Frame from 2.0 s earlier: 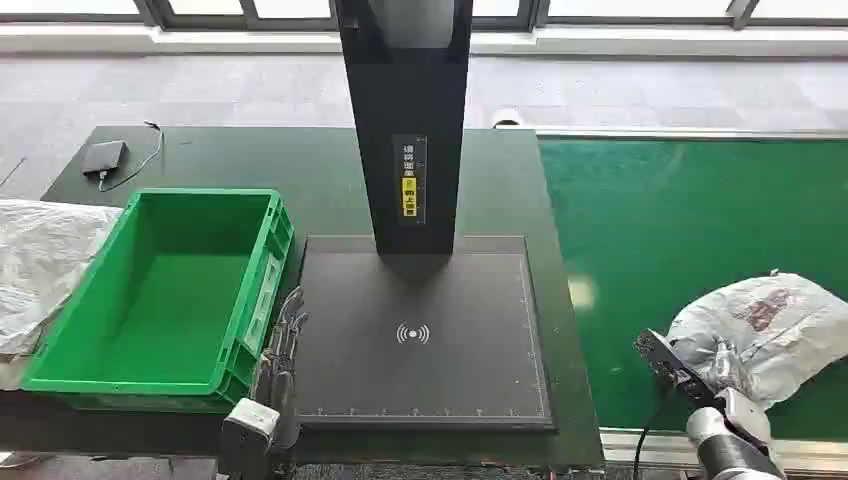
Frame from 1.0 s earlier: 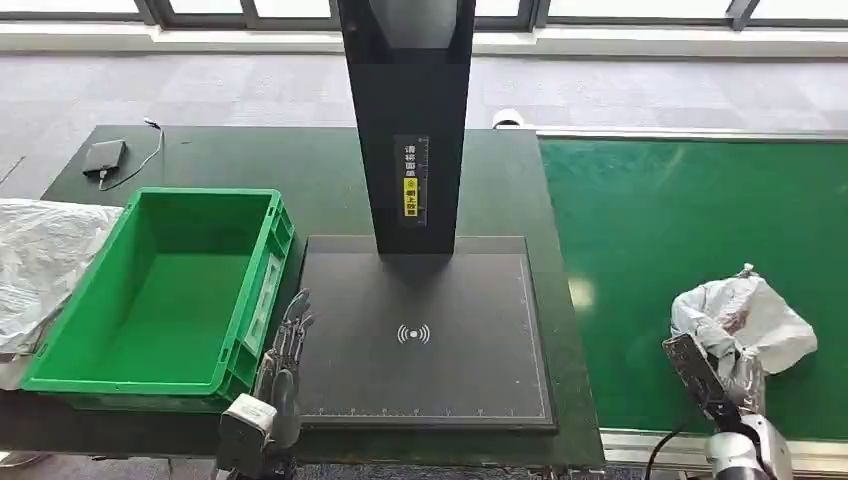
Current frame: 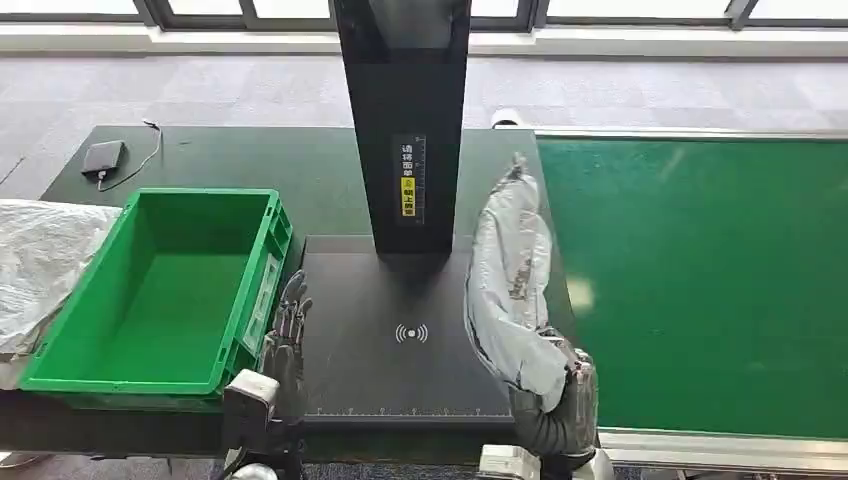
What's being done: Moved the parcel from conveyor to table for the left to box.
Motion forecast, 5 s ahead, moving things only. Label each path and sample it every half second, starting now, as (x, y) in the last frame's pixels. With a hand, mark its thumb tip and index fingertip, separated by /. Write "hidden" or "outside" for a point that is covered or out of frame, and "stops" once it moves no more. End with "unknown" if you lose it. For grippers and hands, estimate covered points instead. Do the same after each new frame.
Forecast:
small stained grey parcel bag: (513, 289) (469, 311) (466, 325) (443, 336) (439, 339) (443, 342) (457, 342) (459, 344) (464, 352) (450, 355) (454, 338)
left robot hand: (285, 349)/(301, 273) (323, 336)/(342, 266) (338, 340)/(356, 271) (338, 341)/(354, 270) (338, 341)/(354, 270) (350, 358)/(363, 280) (447, 432)/(488, 355) (463, 436)/(493, 385) (469, 430)/(487, 402) (466, 427)/(482, 400) (448, 374)/(464, 347)
right robot hand: (519, 387)/(546, 333) (492, 392)/(523, 349) (478, 388)/(533, 346) (453, 396)/(535, 310) (434, 399)/(535, 303) (439, 408)/(538, 311) (467, 424)/(544, 322) (472, 430)/(546, 326) (479, 424)/(562, 324) (488, 420)/(579, 324) (584, 460)/(662, 349)

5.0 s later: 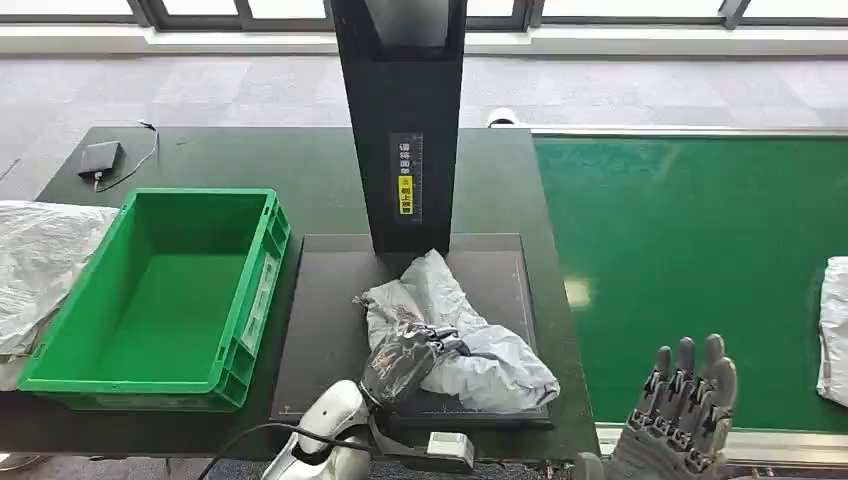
small stained grey parcel bag: (454, 338) (413, 285) (293, 246) (194, 226) (148, 235) (177, 248) (214, 250) (241, 271) stops
flat red-stained grey parcel bag: (836, 331) (832, 333) (829, 334) (825, 336) (821, 338) (817, 340) (813, 341) (809, 342) (804, 343) (799, 344) (795, 345)
left robot hand: (448, 374)/(464, 347) (371, 347)/(384, 288) (274, 313)/(260, 253) (193, 289)/(161, 234) (154, 286)/(118, 242) (177, 290)/(131, 247) (177, 290)/(87, 220) (168, 267)/(84, 218) (193, 264)/(117, 211) (236, 308)/(197, 231) (281, 363)/(286, 257)
right robot hand: (584, 460)/(662, 349) (633, 472)/(719, 357) (632, 472)/(719, 358) (627, 473)/(715, 362) (621, 475)/(709, 366) (625, 474)/(712, 366) (634, 472)/(719, 367) (636, 471)/(722, 366) (638, 462)/(734, 368) (646, 444)/(738, 362) (656, 423)/(739, 353)

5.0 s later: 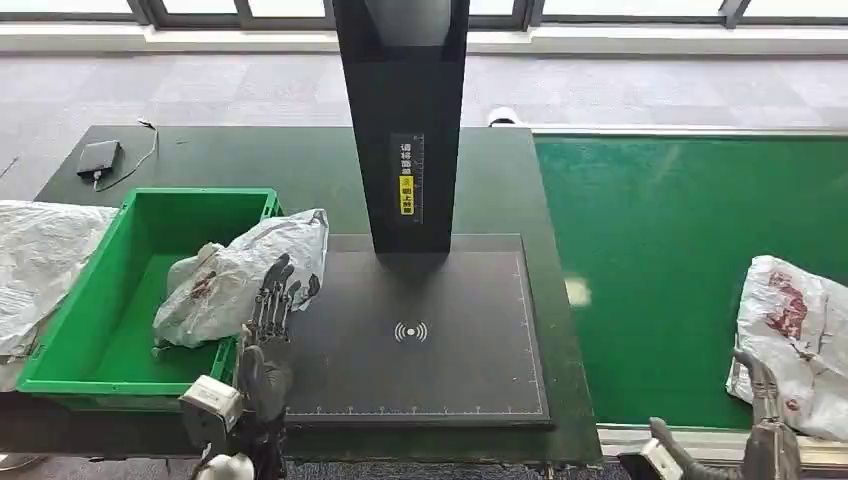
flat red-stained grey parcel bag: (795, 345) (790, 345) (786, 345) (779, 346) (766, 346) (757, 339) (722, 326) (701, 250) (623, 229) (433, 312) (388, 336)
large red-stained grey parcel bag: hidden hidden hidden hidden (845, 293) (841, 293) (839, 294) (837, 295) (833, 295) (830, 296) (826, 297)
left robot hand: (281, 363)/(286, 257) (264, 378)/(282, 267) (246, 392)/(278, 277) (245, 394)/(276, 277) (253, 390)/(282, 276) (258, 386)/(288, 276) (246, 386)/(278, 276) (220, 390)/(241, 277) (203, 388)/(220, 276) (216, 380)/(241, 271) (243, 370)/(273, 267)
right robot hand: (656, 423)/(739, 353) (725, 420)/(792, 365) (795, 418)/(845, 378) (775, 402)/(837, 365) (722, 385)/(757, 339) (709, 375)/(735, 345) (712, 365)/(738, 351) (704, 319)/(738, 302) (613, 316)/(650, 296) (465, 358)/(485, 330) (437, 378)/(450, 351)

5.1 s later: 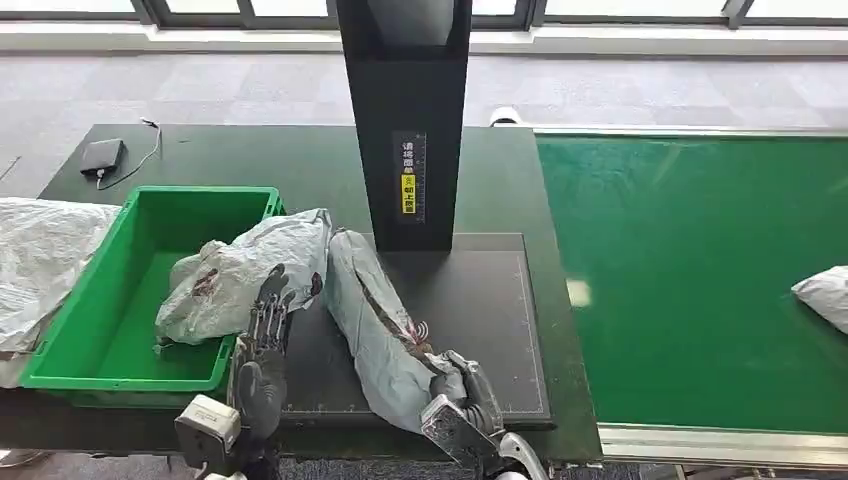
flat red-stained grey parcel bag: (387, 338) (392, 338) (399, 331) (401, 333) (403, 332) (405, 327) (394, 320) (364, 318) (312, 303) (138, 289) (175, 274)
large red-stained grey parcel bag: (825, 297) (823, 298) (820, 301) (818, 304) (814, 306) (811, 309) (808, 311) (807, 314) (803, 318) (799, 321) (795, 324)
left robot hand: (249, 369)/(280, 266) (249, 365)/(277, 266) (293, 367)/(294, 270) (359, 379)/(347, 284) (441, 415)/(433, 318) (445, 414)/(449, 344) (435, 378)/(432, 345) (412, 337)/(405, 306) (327, 331)/(301, 297) (139, 342)/(60, 302) (208, 296)/(153, 258)
right robot hand: (437, 381)/(449, 354) (447, 371)/(461, 342) (488, 365)/(521, 286) (549, 363)/(620, 289) (600, 385)/(676, 294) (590, 382)/(656, 272) (591, 380)/(656, 265) (613, 381)/(684, 265) (624, 384)/(693, 271) (680, 402)/(755, 297) (680, 405)/(756, 298)

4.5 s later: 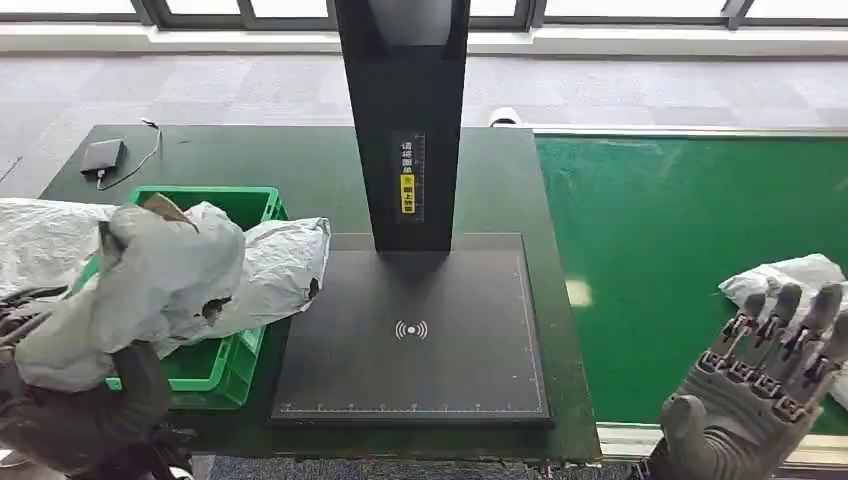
flat red-stained grey parcel bag: (138, 289) (175, 274) (206, 261) (207, 256) (202, 258) stops
large red-stained grey parcel bag: (799, 321) (795, 324) (790, 327) (786, 329) (781, 331) (778, 333) (774, 335) (769, 335) (764, 336) (758, 337) (751, 337)
left robot hand: (139, 342)/(60, 302) (208, 296)/(153, 258) (262, 261)/(226, 215) (262, 267)/(216, 185) (239, 278)/(196, 199) (209, 326)/(199, 231) (215, 373)/(233, 264) (198, 381)/(217, 279) (172, 392)/(179, 298) (185, 403)/(196, 306) (199, 399)/(216, 302)
right robot hand: (680, 402)/(755, 297) (680, 405)/(756, 298) (682, 407)/(762, 301) (689, 400)/(780, 312) (672, 398)/(755, 312) (671, 396)/(740, 319) (703, 403)/(773, 340) (743, 378)/(807, 333) (773, 315)/(829, 275) (746, 292)/(794, 255) (722, 318)/(766, 316)

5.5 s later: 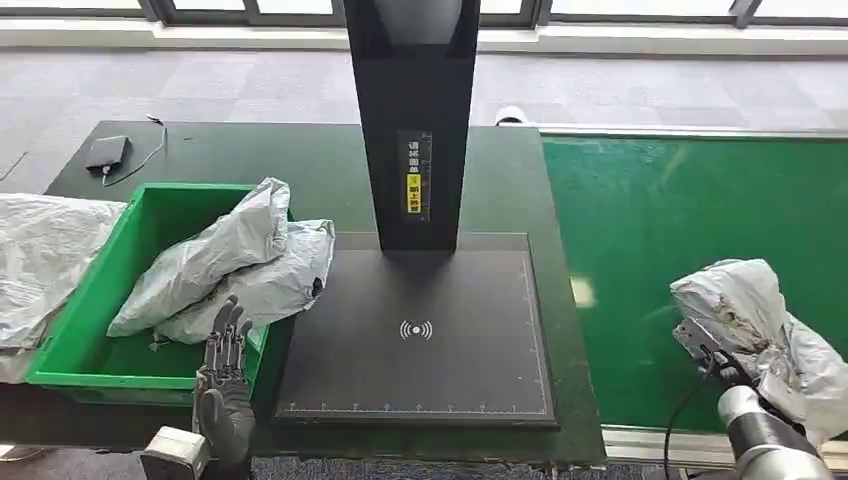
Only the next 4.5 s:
large red-stained grey parcel bag: (761, 338) (744, 309) (728, 280) (663, 269) (524, 286) (403, 306) (433, 326) (462, 345) (470, 361) (468, 366)
left robot hand: (212, 394)/(233, 298) (200, 393)/(217, 299) (189, 393)/(201, 300) (186, 386)/(197, 296) (198, 371)/(212, 285) (211, 357)/(231, 272) (235, 358)/(254, 273) (260, 360)/(277, 275) (254, 351)/(260, 265) (348, 385)/(329, 275)
right robot hand: (726, 349)/(763, 345) (732, 324)/(767, 314) (738, 300)/(771, 284) (694, 291)/(722, 265) (573, 306)/(592, 266) (468, 328)/(474, 276) (492, 335)/(517, 277) (516, 342)/(561, 279) (539, 348)/(572, 272) (550, 351)/(567, 258)

